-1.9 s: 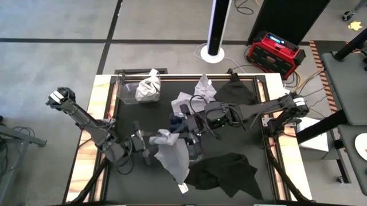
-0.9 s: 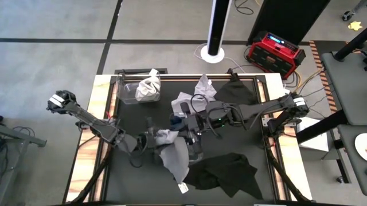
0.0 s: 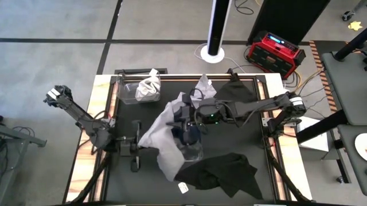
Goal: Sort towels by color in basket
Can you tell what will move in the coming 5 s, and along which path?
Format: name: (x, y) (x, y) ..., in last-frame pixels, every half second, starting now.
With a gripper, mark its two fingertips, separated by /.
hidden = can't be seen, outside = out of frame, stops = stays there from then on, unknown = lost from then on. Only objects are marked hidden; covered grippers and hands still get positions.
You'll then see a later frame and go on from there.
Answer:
light grey towel: (165, 140) (161, 134) (157, 129) (160, 127) (165, 126) (170, 124) (171, 127) (170, 130) (168, 127) (164, 124) (160, 138)
left gripper: (150, 146)/(150, 148) (152, 136)/(152, 138) (153, 126)/(154, 127) (153, 123)/(156, 128) (152, 121)/(158, 132) (151, 120)/(159, 135) (155, 121)/(160, 135) (160, 122)/(161, 134) (158, 119)/(159, 122) (155, 114)/(156, 115) (154, 127)/(155, 129)
right gripper: (166, 123)/(167, 125) (168, 118)/(167, 127) (169, 113)/(167, 128) (169, 115)/(167, 128) (168, 119)/(168, 128) (168, 124)/(168, 127) (168, 125)/(168, 127) (167, 126)/(168, 128) (166, 126)/(167, 128) (170, 124)/(170, 135) (173, 125)/(174, 137)

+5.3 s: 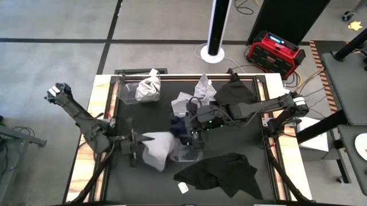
light grey towel: (158, 149) (161, 142) (155, 136) (150, 131) (149, 130) (157, 134) (166, 131) (169, 132) (169, 134) (169, 130) (165, 128)
left gripper: (154, 138)/(154, 140) (154, 133)/(154, 134) (152, 132)/(153, 133) (151, 131)/(152, 132) (150, 125)/(152, 129) (144, 116)/(153, 134) (145, 118)/(153, 134) (153, 119)/(161, 134) (161, 119)/(171, 135) (168, 126)/(171, 134) (166, 130)/(167, 131)
right gripper: (175, 126)/(177, 138) (159, 136)/(163, 148) (160, 134)/(162, 144) (160, 132)/(161, 139) (162, 134)/(162, 137) (161, 132)/(162, 134) (169, 127)/(170, 129) (171, 127)/(171, 129) (170, 128)/(171, 130) (170, 128)/(170, 130) (174, 121)/(175, 128)

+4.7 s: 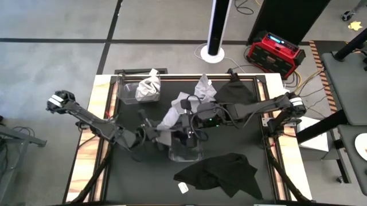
light grey towel: (166, 126) (165, 130) (159, 131) (143, 90) (136, 64) (135, 63) (131, 70) (130, 79) (130, 84) (130, 87) (130, 88)
left gripper: (169, 129)/(170, 131) (164, 130)/(164, 131) (153, 128)/(154, 130) (140, 92)/(142, 93) (135, 65)/(137, 65) (135, 67)/(137, 68) (133, 74)/(134, 76) (131, 81)/(132, 82) (129, 85)/(131, 87) (129, 89)/(130, 90) (129, 91)/(131, 92)
right gripper: (170, 127)/(171, 130) (176, 116)/(178, 127) (180, 119)/(183, 134) (182, 120)/(185, 134) (186, 121)/(190, 133) (192, 120)/(200, 125) stops

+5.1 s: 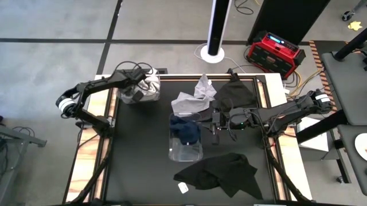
left gripper: (129, 92)/(131, 93) (129, 92)/(131, 93) (127, 90)/(131, 93) (125, 88)/(132, 93) (124, 86)/(133, 92) (125, 88)/(135, 95) (127, 95)/(137, 100) (128, 101)/(140, 106) (132, 110)/(143, 114) (138, 122)/(149, 127) (142, 127)/(153, 131)
right gripper: (194, 121)/(200, 125) (194, 121)/(200, 125) (194, 121)/(200, 125) (194, 121)/(200, 125) (194, 122)/(199, 126) (197, 119)/(202, 125) (204, 113)/(208, 121) (211, 106)/(215, 118) (218, 100)/(221, 115) (223, 97)/(226, 112) (226, 96)/(228, 110)

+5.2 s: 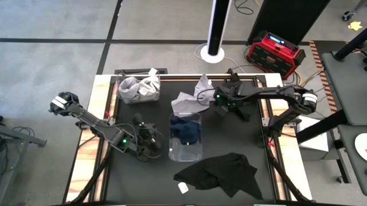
black towel: (235, 95) (235, 95) (235, 95) (232, 97) (220, 105) (211, 118) (202, 136) (200, 160) (190, 153) (193, 153) (193, 149)
left gripper: (144, 128)/(155, 132) (156, 132)/(161, 137) (163, 133)/(163, 137) (164, 130)/(165, 133) (167, 126)/(168, 129) (170, 124)/(171, 132) (172, 126)/(172, 140) (175, 125)/(174, 139) (180, 131)/(176, 146) (185, 134)/(182, 146) (187, 137)/(186, 143)
right gripper: (227, 96)/(228, 109) (228, 97)/(229, 106) (229, 99)/(230, 102) (229, 99)/(229, 101) (226, 97)/(226, 100) (222, 110)/(223, 112) (213, 132)/(215, 134) (213, 143)/(214, 144) (199, 142)/(201, 143) (195, 139)/(197, 140) (193, 137)/(195, 138)

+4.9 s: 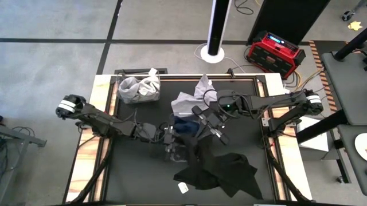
black towel: (195, 153) (186, 136) (181, 123) (177, 120) (171, 120) (172, 130) (174, 136) stops
left gripper: (188, 139)/(186, 146) (185, 127)/(185, 129) (175, 116)/(177, 120) (167, 111)/(172, 119) (161, 112)/(168, 125) (164, 121)/(169, 132) (167, 125)/(170, 134) (168, 126)/(171, 133) stops
right gripper: (195, 138)/(197, 139) (188, 133)/(189, 135) (185, 129)/(188, 134) (182, 123)/(186, 134) (180, 118)/(184, 128) (182, 115)/(183, 121) (177, 118)/(181, 128) (172, 122)/(178, 134) stops

